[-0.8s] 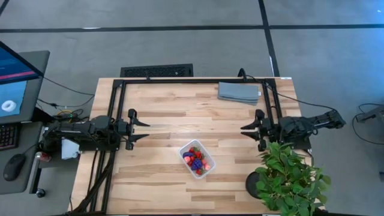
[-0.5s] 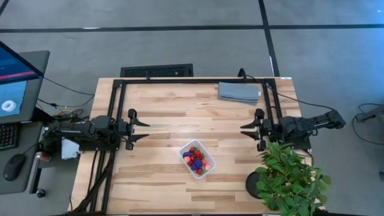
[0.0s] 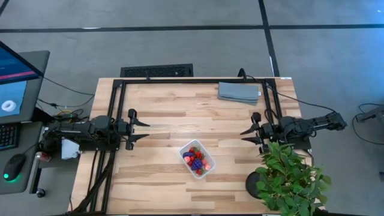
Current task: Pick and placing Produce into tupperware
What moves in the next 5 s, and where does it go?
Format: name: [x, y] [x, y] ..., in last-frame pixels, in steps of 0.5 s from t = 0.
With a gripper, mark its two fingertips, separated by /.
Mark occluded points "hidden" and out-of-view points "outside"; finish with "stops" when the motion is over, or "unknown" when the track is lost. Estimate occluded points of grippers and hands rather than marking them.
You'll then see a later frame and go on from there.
robot's right gripper: [242, 139]/[240, 134] [240, 134]/[239, 128] [238, 130]/[238, 125] [240, 131]/[239, 125] stops

